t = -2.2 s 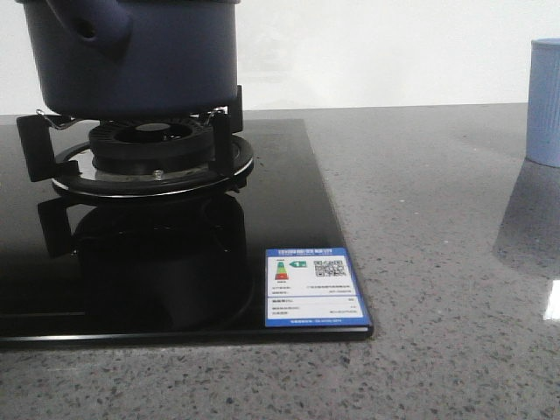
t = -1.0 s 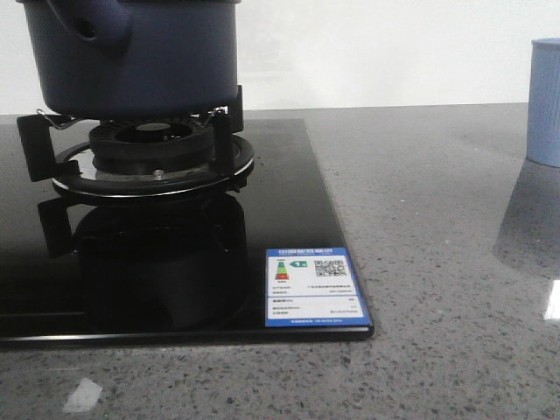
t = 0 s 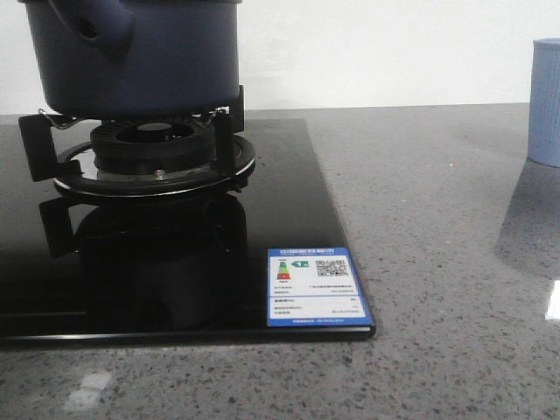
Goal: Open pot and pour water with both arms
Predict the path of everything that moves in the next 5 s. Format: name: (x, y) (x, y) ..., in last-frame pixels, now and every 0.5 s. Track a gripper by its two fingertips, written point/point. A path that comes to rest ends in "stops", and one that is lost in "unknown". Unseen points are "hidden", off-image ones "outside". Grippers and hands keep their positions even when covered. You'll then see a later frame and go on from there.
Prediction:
light blue ribbed cup: (548, 103) (548, 102) (549, 101) (550, 100) (552, 99) (551, 89) (545, 65) (429, 13) (371, 2) (328, 1) (284, 0)
black robot gripper: outside outside outside (535, 103)/(543, 66) (534, 104)/(535, 74) (529, 95)/(528, 67) (521, 69)/(522, 39) outside outside outside outside

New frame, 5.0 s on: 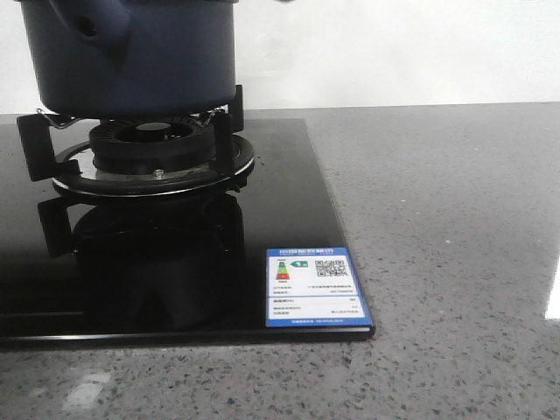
light blue ribbed cup: (284, 0) hidden hidden hidden hidden hidden hidden hidden (552, 106) stops
black robot gripper: outside outside outside outside outside outside outside outside (545, 109)/(558, 87) (550, 101)/(558, 84) (553, 96)/(558, 82)

